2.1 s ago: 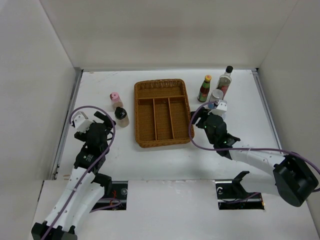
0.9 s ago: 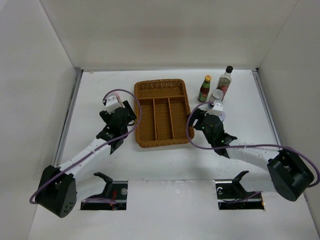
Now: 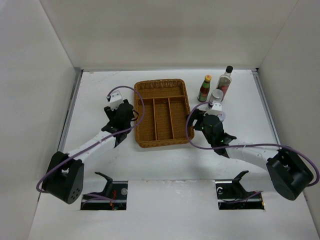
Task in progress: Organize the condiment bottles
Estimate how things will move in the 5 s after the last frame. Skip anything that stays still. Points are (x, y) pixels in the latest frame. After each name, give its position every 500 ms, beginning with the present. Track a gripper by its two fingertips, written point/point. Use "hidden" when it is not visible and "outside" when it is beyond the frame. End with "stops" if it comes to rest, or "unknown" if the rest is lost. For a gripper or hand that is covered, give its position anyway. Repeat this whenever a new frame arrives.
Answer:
pink-capped spice jar: hidden (116, 101) (116, 101) (116, 101) hidden hidden hidden hidden hidden hidden (147, 107)
robot's left gripper: (115, 113)/(125, 109) (131, 85)/(142, 82) (142, 83)/(152, 81) (137, 86)/(153, 83) (109, 91)/(123, 84) (108, 98)/(119, 93) (110, 97)/(117, 94) (124, 87)/(133, 84) (141, 98)/(148, 96) (138, 101)/(155, 99) (116, 107)/(134, 100)
robot's right gripper: (187, 116)/(199, 117) (187, 115)/(199, 117) (187, 114)/(199, 116) (187, 114)/(200, 116) (186, 114)/(199, 116) (186, 115)/(199, 116) (186, 114)/(199, 116) (186, 114)/(199, 116) (189, 115)/(195, 116) (187, 114)/(198, 115) (194, 111)/(196, 111)

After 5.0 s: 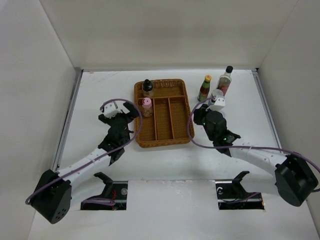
silver-lidded shaker with blue label: (214, 100) (214, 100) (214, 100) (211, 99) (191, 90) (166, 82) (159, 87) stops
robot's left gripper: (114, 110)/(131, 103) (117, 120)/(133, 112) stops
robot's right gripper: (194, 109)/(196, 110) (203, 84)/(218, 88) (213, 91)/(229, 95) (211, 96)/(222, 98) (190, 84)/(202, 84) (160, 82)/(170, 80) (153, 85)/(168, 82) (201, 89)/(218, 92) (213, 110)/(229, 116) (207, 110)/(219, 112) (159, 93)/(171, 91)

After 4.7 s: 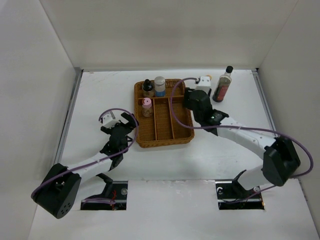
yellow-capped sauce bottle: (205, 89) (205, 89) (205, 89) (205, 89) (205, 89) (204, 87) (195, 80) (178, 78) (174, 85) stops
robot's right gripper: (187, 96)/(199, 97) (156, 98)/(167, 96) (153, 101)/(167, 98) (188, 65)/(203, 67) (203, 74)/(217, 76) (206, 76)/(212, 77) (194, 63)/(201, 63) (175, 62)/(181, 61) (169, 77)/(178, 76) (169, 69)/(184, 68) (225, 53)/(243, 59)

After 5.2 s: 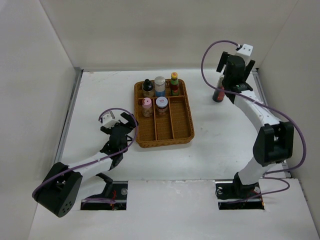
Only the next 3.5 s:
tall glass bottle with red label: (222, 85) (226, 87) (195, 86) (178, 97) stops
robot's left gripper: (117, 123)/(132, 114) (117, 123)/(132, 114) (116, 122)/(130, 113) (115, 122)/(129, 113) (115, 122)/(129, 113) (115, 122)/(129, 113) (113, 126)/(126, 116) (112, 126)/(125, 115)
robot's right gripper: (226, 63)/(244, 69) (229, 75)/(235, 77) (197, 70)/(204, 71) (176, 83)/(183, 82) (174, 84)/(180, 83) (171, 77)/(188, 76) (221, 99)/(222, 99) (221, 112)/(228, 119)

